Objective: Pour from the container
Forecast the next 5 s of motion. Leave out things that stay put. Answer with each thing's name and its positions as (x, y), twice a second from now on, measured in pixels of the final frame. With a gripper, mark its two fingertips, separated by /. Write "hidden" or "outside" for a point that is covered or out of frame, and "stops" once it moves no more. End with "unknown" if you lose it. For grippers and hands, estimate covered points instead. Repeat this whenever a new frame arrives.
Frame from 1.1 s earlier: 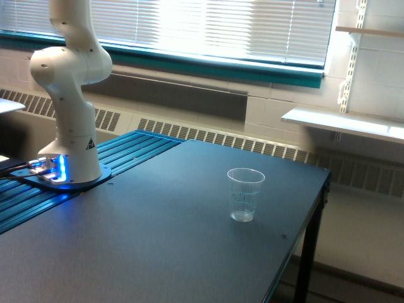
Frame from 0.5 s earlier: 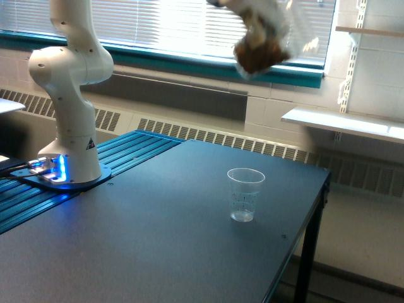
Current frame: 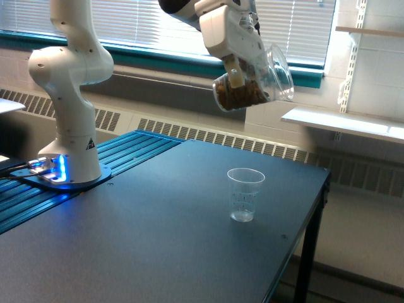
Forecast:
clear plastic cup: (254, 81) (243, 80) (227, 93) (225, 99) (225, 110) (219, 124) (216, 133) (215, 141) (217, 147) (227, 144) (232, 142)
brown nuts: (240, 94) (228, 93) (213, 104) (213, 109) (215, 119) (208, 133) (208, 141) (209, 149) (211, 154) (221, 151) (228, 151)
gripper: (248, 93)/(250, 94) (237, 93)/(238, 93) (222, 104)/(223, 104) (222, 108)/(223, 108) (223, 118)/(224, 118) (217, 129)/(217, 130) (211, 141)/(211, 141) (212, 145)/(212, 145) (213, 151)/(213, 151) (222, 149)/(222, 149) (227, 145)/(227, 145)

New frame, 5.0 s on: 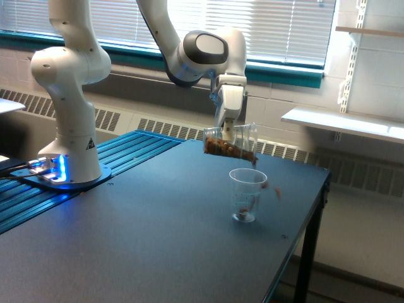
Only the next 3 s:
brown nuts: (228, 151) (227, 167) (234, 180) (238, 183) (243, 197) (246, 205) (247, 208)
gripper: (227, 145)/(227, 145) (222, 148)/(221, 149) (223, 146)/(222, 147) (233, 138)/(232, 139) (229, 142)/(228, 143) (224, 144)/(223, 145) (220, 145)/(219, 146)

